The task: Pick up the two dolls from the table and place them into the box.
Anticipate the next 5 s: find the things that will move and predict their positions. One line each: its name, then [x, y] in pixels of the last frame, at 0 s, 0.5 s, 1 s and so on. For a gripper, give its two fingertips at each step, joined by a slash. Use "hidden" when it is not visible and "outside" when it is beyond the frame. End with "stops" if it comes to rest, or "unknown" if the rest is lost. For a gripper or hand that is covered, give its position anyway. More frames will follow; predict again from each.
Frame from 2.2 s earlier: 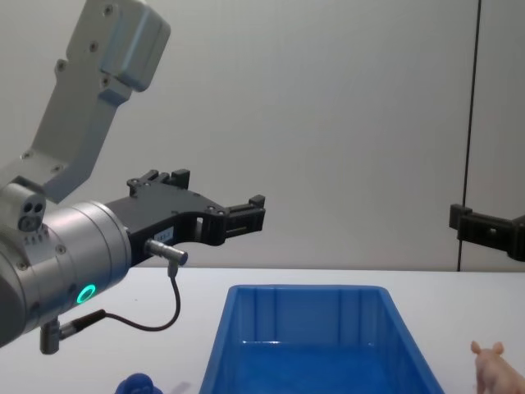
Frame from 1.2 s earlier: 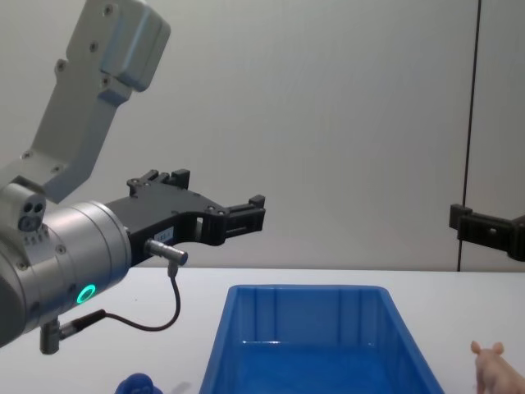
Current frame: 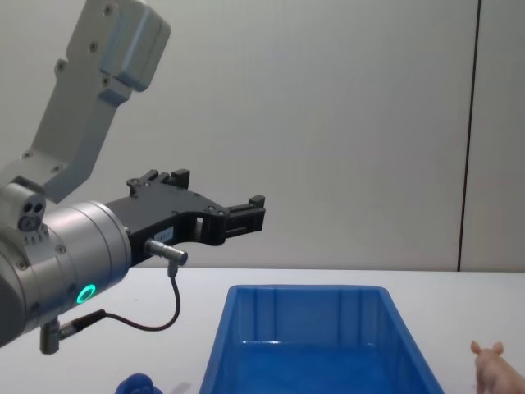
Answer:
brown toy lion: hidden hidden hidden hidden [522, 270] [480, 263] [409, 287] [358, 381] [341, 390] stops
right gripper: outside outside outside outside outside outside [389, 275]/[422, 255] [356, 297]/[406, 269] [376, 299]/[440, 267] [432, 330]/[497, 295] [468, 364]/[523, 328]

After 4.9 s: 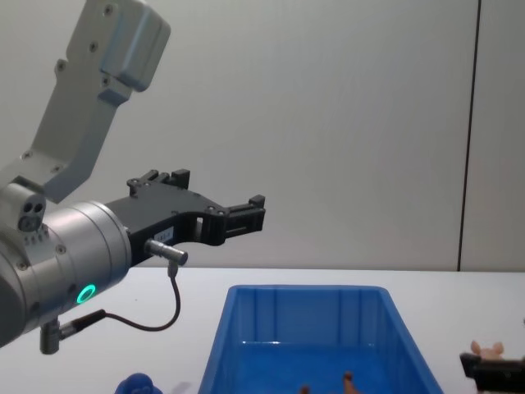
pink toy pig: [500, 375] [500, 375] [500, 375] [492, 329] [475, 263] [403, 267] [329, 356] stops
left gripper: [258, 206]/[182, 178] [258, 206]/[182, 178] [258, 206]/[182, 178] [258, 206]/[182, 178] [258, 206]/[182, 178] [258, 206]/[182, 178] [256, 208]/[180, 180] [242, 221]/[164, 193] [228, 233]/[148, 206] [214, 251]/[132, 223] [192, 299]/[117, 269]
right gripper: [468, 364]/[523, 328] outside outside [486, 355]/[519, 340] [467, 289]/[501, 275] [401, 283]/[440, 267] [359, 299]/[417, 272] [384, 290]/[444, 263] [408, 281]/[472, 254] [429, 273]/[496, 246] [430, 273]/[497, 246]

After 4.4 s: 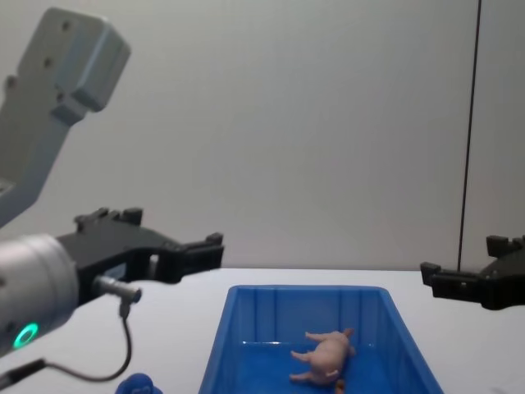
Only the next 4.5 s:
pink toy pig: [326, 358] [326, 358] [326, 358] [326, 358] [326, 358] [326, 358] [326, 358] [326, 358] [329, 358] [337, 360]
blue toy duck: [139, 391] [139, 391] [139, 391] [139, 391] [139, 391] [138, 387] [136, 371] [151, 328] [210, 284] [256, 346]
left gripper: [217, 245]/[135, 217] [195, 293]/[119, 263] [173, 341]/[103, 310] [160, 374]/[95, 344] [161, 385]/[99, 361] [160, 391]/[104, 372] [154, 378]/[114, 358] [167, 337]/[136, 317] [228, 272]/[196, 248] [287, 250]/[246, 218]

